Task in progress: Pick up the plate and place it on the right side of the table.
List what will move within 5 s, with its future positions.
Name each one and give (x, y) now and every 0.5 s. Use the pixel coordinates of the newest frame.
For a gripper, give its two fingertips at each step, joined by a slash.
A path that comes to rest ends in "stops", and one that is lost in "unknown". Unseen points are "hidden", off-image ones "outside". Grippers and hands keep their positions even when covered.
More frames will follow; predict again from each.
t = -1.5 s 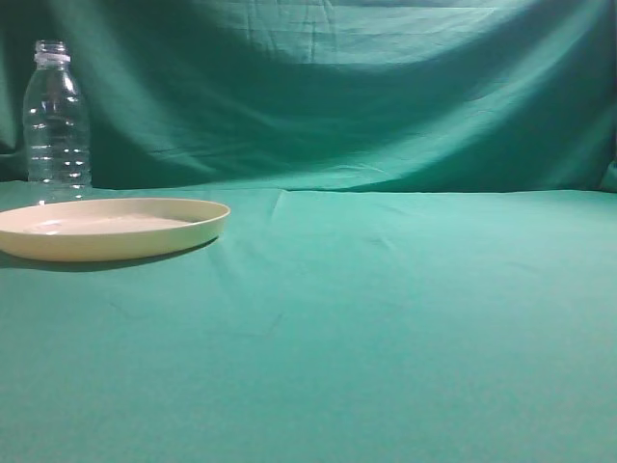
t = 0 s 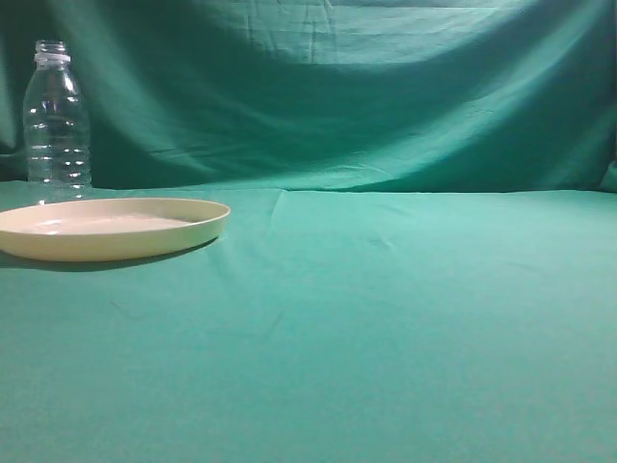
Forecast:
cream round plate: (109, 229) (109, 229) (109, 229) (109, 229) (109, 229) (109, 229) (124, 227) (228, 207) (386, 175) (551, 191) (548, 227)
black robot gripper: outside outside (364, 51)/(382, 58) (304, 104)/(339, 110) (203, 192)/(269, 197) (202, 218)/(248, 226) (228, 219)/(249, 222) (321, 182)/(332, 180) (453, 126)/(466, 123) outside (615, 237)/(615, 241)

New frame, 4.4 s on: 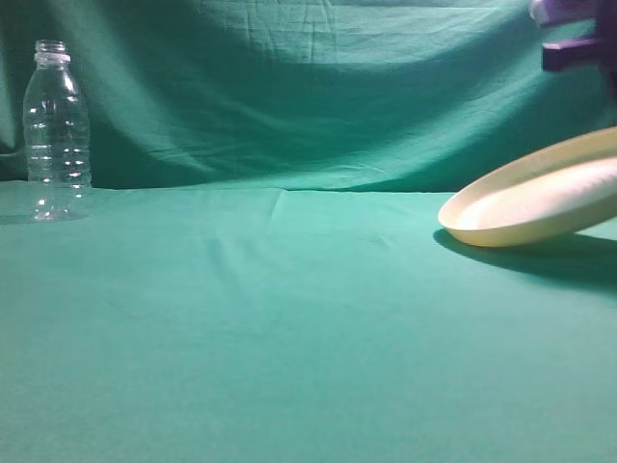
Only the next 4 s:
cream round plate: (551, 186) (549, 223) (548, 236) stops

